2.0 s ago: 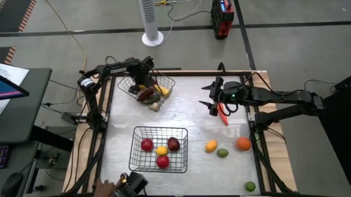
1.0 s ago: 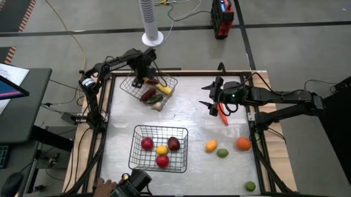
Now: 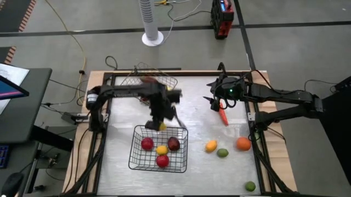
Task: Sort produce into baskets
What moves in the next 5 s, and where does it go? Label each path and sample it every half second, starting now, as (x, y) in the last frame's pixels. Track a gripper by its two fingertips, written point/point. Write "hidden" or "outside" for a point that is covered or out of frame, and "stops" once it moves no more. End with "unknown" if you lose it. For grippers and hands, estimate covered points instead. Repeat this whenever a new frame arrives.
yellow lemon: (162, 126) (162, 136) (159, 140) (162, 140) stops
grey wire basket: (149, 88) (149, 88) (149, 87) (149, 87) (151, 84) (151, 82) stops
yellow corn cob: (165, 89) (165, 89) (165, 88) (165, 88) (165, 84) (164, 80) (163, 78) hidden (163, 78) stops
dark purple vegetable: (148, 94) (148, 94) (148, 94) hidden hidden hidden hidden (152, 89) stops
robot's left gripper: (161, 125)/(158, 131) (163, 131)/(160, 140) (162, 114)/(159, 125) (155, 101)/(152, 111) (157, 93)/(154, 102) (159, 85)/(157, 94) (159, 87)/(158, 97) (180, 95)/(179, 105) (201, 102)/(199, 114) (200, 105)/(198, 117) (179, 79)/(182, 92)
robot's right gripper: (203, 97)/(207, 85) (203, 97)/(207, 85) (203, 97)/(207, 85) (203, 98)/(207, 86) (203, 98)/(206, 86) (203, 98)/(207, 86) (203, 99)/(207, 87) (209, 109)/(211, 97) (210, 126)/(212, 113) (215, 105)/(223, 97) (216, 110)/(223, 103)

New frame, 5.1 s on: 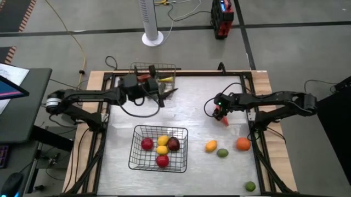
orange carrot: (222, 115) (220, 115) (203, 103) (180, 88) (160, 76) (162, 81) (165, 85) stops
round orange: (243, 144) (243, 144) (243, 144) (243, 144) (243, 144) (243, 144) (243, 144) (243, 144) (243, 144) (246, 145) (226, 146)
robot's left gripper: (175, 75)/(178, 87) (167, 73)/(171, 85) (159, 68)/(164, 78) (147, 64)/(153, 73) (147, 65)/(153, 74) (146, 64)/(153, 73) (146, 65)/(153, 74) (147, 66)/(153, 75) (152, 75)/(156, 84) (152, 76)/(156, 86) (155, 80)/(157, 91)
robot's right gripper: (215, 111)/(222, 104) (215, 113)/(218, 108) (196, 105)/(199, 99) (171, 87)/(174, 80) (155, 77)/(158, 70) (175, 93)/(176, 82) (205, 129)/(205, 117) (234, 148)/(240, 135) (241, 149)/(247, 135) (246, 151)/(251, 139) (234, 155)/(238, 144)

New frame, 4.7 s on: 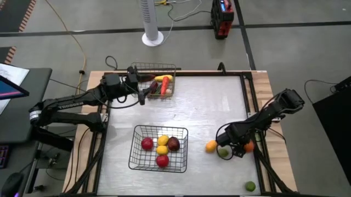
round orange: (247, 146) (212, 146) (190, 145) (168, 144) (155, 143) stops
yellow-orange mango: (211, 146) (211, 146) (211, 146) (211, 146) (211, 146) hidden hidden (175, 141) (174, 138) (173, 137) (171, 137)
robot's left gripper: (152, 76)/(156, 85) (156, 82)/(157, 93) (155, 81)/(158, 92) stops
robot's right gripper: (244, 151)/(249, 140) (215, 155)/(218, 144) (185, 147)/(184, 134) (186, 144)/(187, 130) (209, 154)/(210, 140) (212, 150)/(211, 139) (203, 147)/(202, 137) (176, 143)/(176, 132) (191, 145)/(192, 130) (223, 155)/(224, 142) (225, 157)/(227, 146)

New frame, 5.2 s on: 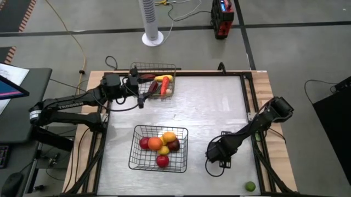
oval green lime: hidden hidden hidden (180, 146) (175, 161) (174, 164) stops
robot's right gripper: (225, 156)/(225, 146) (227, 148)/(227, 140) (192, 143)/(192, 134) (188, 146)/(187, 134) (223, 165)/(225, 152) (240, 190)/(246, 179) (246, 194)/(251, 182) (251, 195)/(254, 182) (252, 191)/(253, 182) (243, 167)/(245, 158) (194, 152)/(195, 143)

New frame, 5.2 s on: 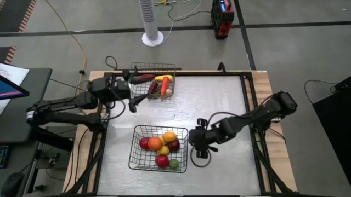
robot's left gripper: (149, 81)/(151, 92) (139, 82)/(142, 94) (141, 88)/(143, 100) (130, 92)/(132, 103) (131, 98)/(133, 109) (137, 105)/(138, 114) stops
robot's right gripper: (192, 146)/(192, 136) (178, 141)/(178, 131) (181, 138)/(180, 123) (201, 123)/(205, 108) (217, 112)/(221, 99) (223, 111)/(227, 99) (220, 114)/(223, 102) (221, 111)/(223, 101) stops

